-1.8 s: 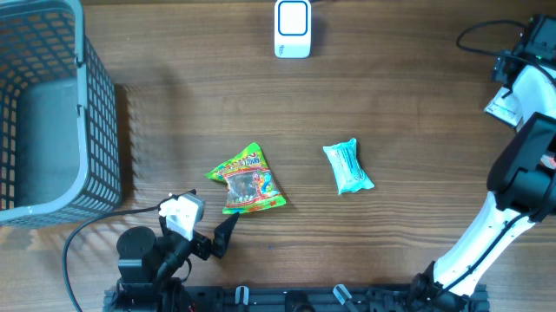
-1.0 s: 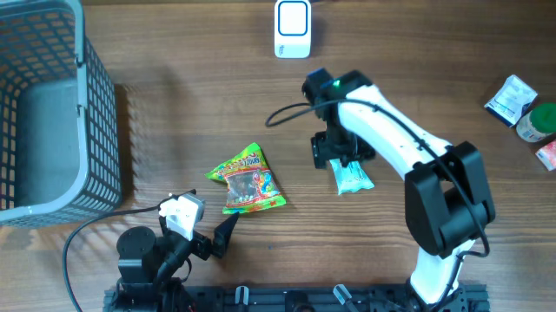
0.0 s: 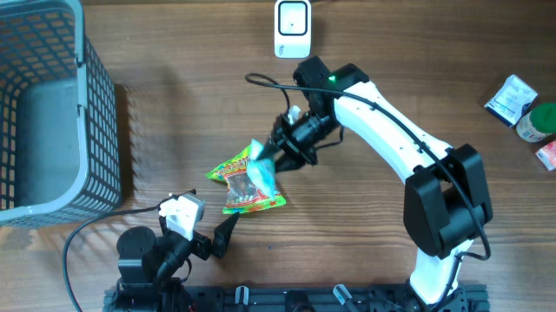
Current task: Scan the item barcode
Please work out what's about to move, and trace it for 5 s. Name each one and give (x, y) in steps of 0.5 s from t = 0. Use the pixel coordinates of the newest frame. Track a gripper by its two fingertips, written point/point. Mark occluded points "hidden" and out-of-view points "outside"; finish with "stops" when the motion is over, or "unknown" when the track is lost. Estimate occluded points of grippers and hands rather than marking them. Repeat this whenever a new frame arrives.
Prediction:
teal wipes packet: (261, 170) (228, 106) (251, 104) (248, 102) (236, 47) (270, 14) hidden (410, 75) (540, 144) (527, 171) (527, 173)
robot's right gripper: (256, 164)/(264, 172) (219, 106)/(222, 114) (248, 103)/(252, 115) (244, 101)/(247, 111) (229, 43)/(234, 47) outside outside (468, 18)/(481, 24) outside (448, 70)/(477, 103) (239, 156)/(274, 143)

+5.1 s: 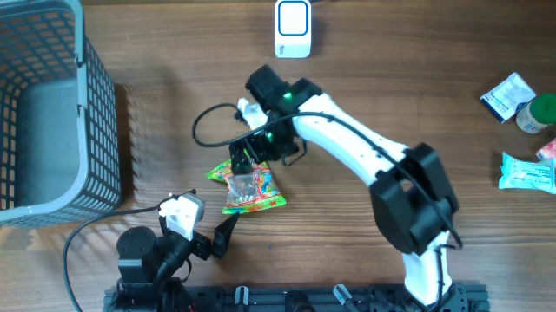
green candy bag: (248, 182) (249, 179) (265, 168) (293, 152) (296, 151) (305, 150) (322, 148) (316, 146) (248, 132) (213, 103) (204, 88)
robot's right gripper: (234, 171)/(267, 158) (249, 184)/(268, 177) (266, 145)/(266, 146) (296, 152)/(331, 151) (285, 153)/(285, 153) (302, 148)/(307, 148) (270, 146)/(309, 135) (320, 153)/(321, 153) (252, 128)/(252, 128) (221, 103)/(221, 102) (215, 92)/(214, 92)

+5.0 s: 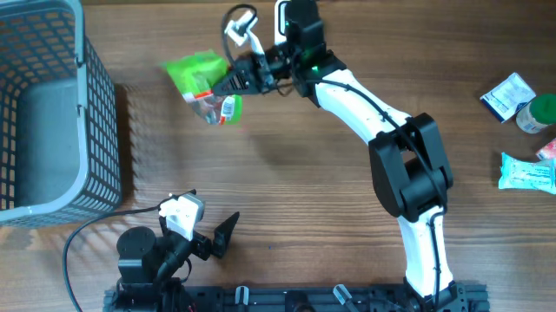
green candy bag: (204, 88) (219, 49) (290, 29) (330, 2) (426, 3) (502, 4) hidden (554, 159) hidden (554, 159) (554, 159)
robot's right gripper: (215, 92)/(214, 92) (207, 33)/(207, 33) outside outside (294, 0)/outside (541, 8)/(542, 8) outside (533, 18)/outside (538, 139)/outside (428, 150)/(476, 147) (416, 154)/(454, 162)

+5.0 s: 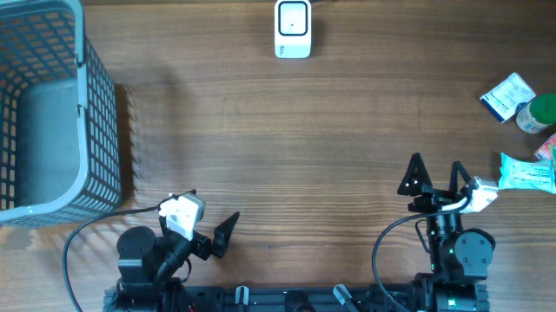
robot's left gripper: (198, 192)/(236, 213) (198, 192)/(236, 213) (166, 159)/(215, 175) (152, 162)/(199, 166) (148, 165)/(194, 165) stops

